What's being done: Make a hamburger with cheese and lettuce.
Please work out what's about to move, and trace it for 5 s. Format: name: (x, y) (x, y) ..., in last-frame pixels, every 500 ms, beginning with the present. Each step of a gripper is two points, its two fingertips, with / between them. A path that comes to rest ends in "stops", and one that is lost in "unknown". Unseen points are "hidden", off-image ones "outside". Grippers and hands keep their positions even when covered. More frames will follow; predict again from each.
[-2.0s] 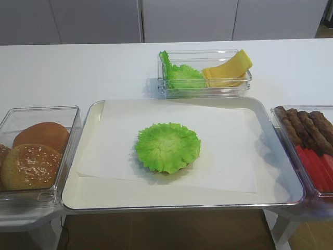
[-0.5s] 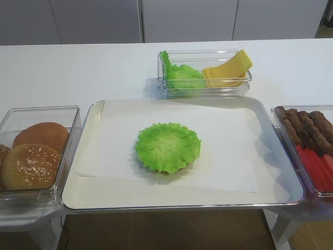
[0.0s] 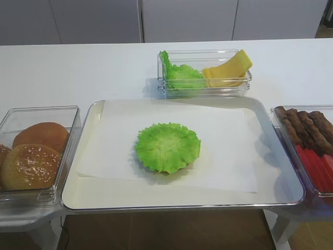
red tomato slice: (311, 167) (311, 167) (311, 167) (311, 167) (311, 167) (311, 167) (312, 167) (313, 167) (314, 166) (315, 162) (318, 146)
robot's right gripper: outside outside outside (297, 128)/(326, 122) (289, 145)/(312, 138) (287, 154)/(307, 147) (288, 151)/(305, 145) (292, 154)/(306, 149) (298, 152)/(302, 150) (300, 146)/(304, 145) (320, 118)/(324, 117)

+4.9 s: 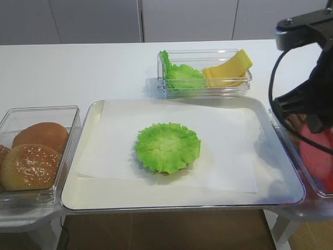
red tomato slice: (316, 152) (322, 128) (272, 119) (223, 111) (199, 110) (191, 115) (185, 120) (184, 122) (183, 124) (180, 128) (171, 140)
robot's right gripper: (313, 126)/(317, 125) (327, 99)/(331, 98) (292, 69)/(296, 69) (220, 84)/(223, 83) (177, 93)/(180, 92) (174, 100)/(176, 99) (175, 103)/(178, 101) (174, 108)/(176, 106) (171, 109)/(176, 106) (162, 116)/(177, 109) (153, 122)/(179, 110)

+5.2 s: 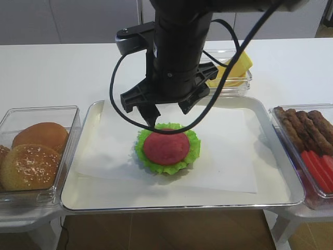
robot's right gripper: (151, 123)/(179, 111) (158, 113)/(189, 103) (249, 76)/(278, 74) (320, 65)/outside outside outside outside outside outside stops

